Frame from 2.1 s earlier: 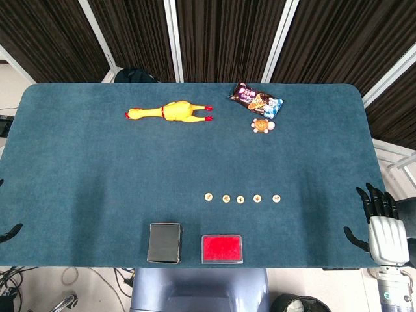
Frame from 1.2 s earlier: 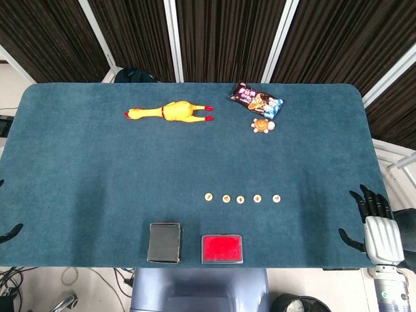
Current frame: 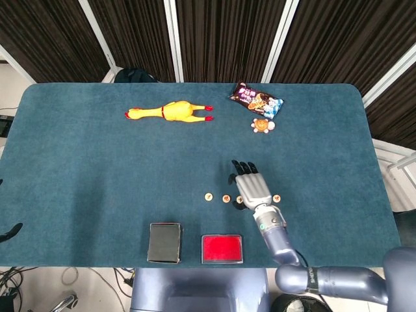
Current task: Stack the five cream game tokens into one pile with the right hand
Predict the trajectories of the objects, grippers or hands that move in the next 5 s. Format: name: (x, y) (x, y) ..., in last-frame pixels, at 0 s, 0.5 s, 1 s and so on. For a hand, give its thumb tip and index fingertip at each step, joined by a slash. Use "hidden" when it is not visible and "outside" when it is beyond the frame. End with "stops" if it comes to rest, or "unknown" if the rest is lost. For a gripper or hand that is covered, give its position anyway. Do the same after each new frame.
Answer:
cream game token: (209, 197) (209, 197) (209, 197) (208, 196) (208, 196) (210, 195) (216, 191) (236, 196) (245, 199) (244, 198) (241, 199)
right robot hand: (234, 203)/(229, 183) (222, 203)/(219, 187) (215, 202)/(214, 188) (210, 201)/(208, 191) (209, 200)/(208, 191) (211, 199)/(210, 190) (216, 196)/(216, 186) (237, 201)/(236, 190) (245, 204)/(244, 194) (244, 203)/(244, 193) (241, 203)/(240, 194)

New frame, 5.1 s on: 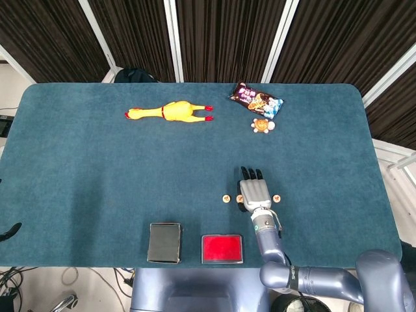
right robot hand: (240, 203)/(239, 194) (240, 204)/(239, 194) (241, 204)/(240, 194) (242, 204)/(240, 193) (246, 202)/(244, 190) (256, 202)/(255, 189) (261, 203)/(260, 191) (260, 203)/(260, 193) (259, 203)/(258, 194) (259, 203)/(259, 194) (256, 200)/(256, 190)

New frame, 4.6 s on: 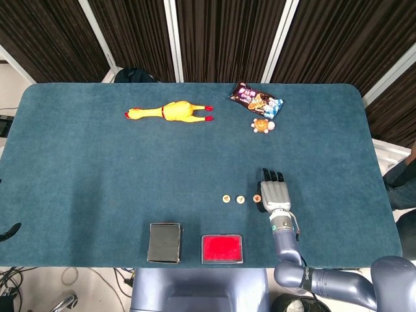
cream game token: (257, 198) (253, 194) (242, 197) stops
right robot hand: (259, 203)/(259, 194) (255, 200)/(255, 189) (245, 202)/(243, 192) (244, 203)/(243, 193) (245, 204)/(243, 194) (245, 204)/(244, 194) (253, 201)/(252, 190) (271, 202)/(270, 189) (281, 204)/(281, 192) stops

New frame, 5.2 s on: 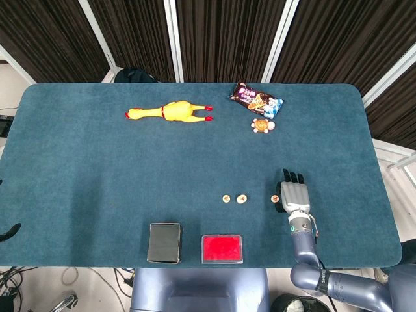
cream game token: (275, 199) (264, 198) (248, 196) (245, 197) (243, 197) (243, 197) hidden hidden hidden hidden hidden
right robot hand: (277, 204)/(278, 194) (266, 203)/(266, 193) (251, 201)/(250, 191) (248, 202)/(247, 192) (246, 202)/(244, 192) (246, 203)/(244, 189) (238, 202)/(233, 182) (230, 203)/(227, 185) (228, 205)/(226, 192) stops

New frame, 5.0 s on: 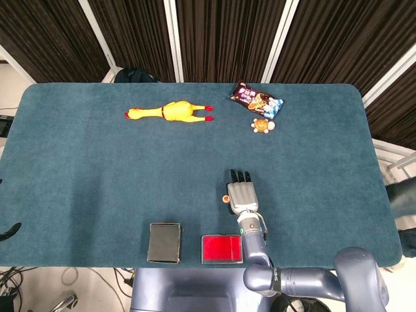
cream game token: (226, 199) (226, 200) (225, 200) (222, 200) (228, 191) (236, 190) (239, 195) (241, 196) stops
right robot hand: (229, 205)/(228, 194) (228, 205)/(227, 194) (226, 205)/(225, 195) (224, 205)/(223, 194) (230, 197)/(229, 186) (238, 195)/(238, 184) (240, 200)/(239, 190) (243, 202)/(242, 191) stops

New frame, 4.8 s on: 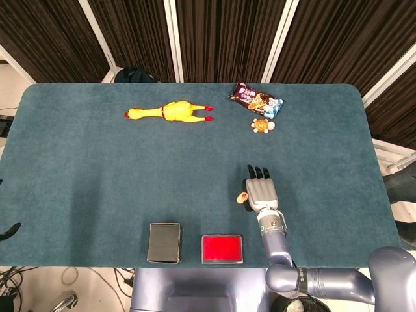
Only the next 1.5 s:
right robot hand: (246, 202)/(244, 191) (246, 203)/(244, 190) (247, 200)/(244, 174) (293, 196)/(293, 161)

